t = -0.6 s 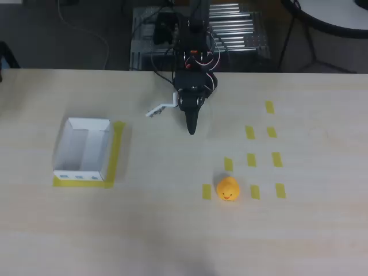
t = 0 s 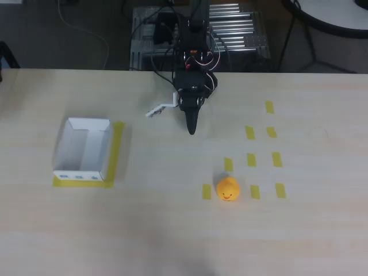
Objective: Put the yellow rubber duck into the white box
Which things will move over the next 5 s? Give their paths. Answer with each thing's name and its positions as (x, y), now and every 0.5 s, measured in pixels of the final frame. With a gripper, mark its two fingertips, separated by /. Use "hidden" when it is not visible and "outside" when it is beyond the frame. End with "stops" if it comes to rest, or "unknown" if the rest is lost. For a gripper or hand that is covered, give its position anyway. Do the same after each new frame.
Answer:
yellow rubber duck: (228, 189) (228, 189) (228, 189) (228, 189) (228, 189) (228, 189) (228, 189) (228, 189) (228, 189) (223, 183) (210, 169)
gripper: (192, 135)/(192, 135) (192, 135)/(192, 135) (192, 135)/(192, 135) (192, 135)/(192, 135) (192, 135)/(192, 135) (192, 130)/(192, 130) (192, 127)/(197, 137) (207, 153)/(234, 186) (220, 173)/(247, 205) (222, 183)/(231, 194) (210, 173)/(213, 177)

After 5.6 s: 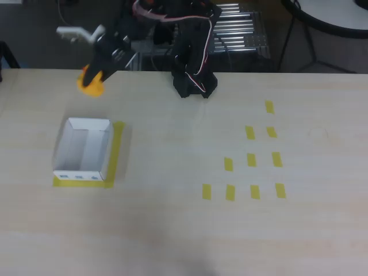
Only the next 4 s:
yellow rubber duck: (91, 82) (88, 106) (84, 131) (83, 151) (83, 159) stops
gripper: (90, 89)/(86, 88) (83, 134)/(78, 135) (82, 144)/(78, 145) (83, 145)/(65, 151) (63, 124)/(61, 123) (180, 115)/(180, 115) (190, 135)/(190, 135) stops

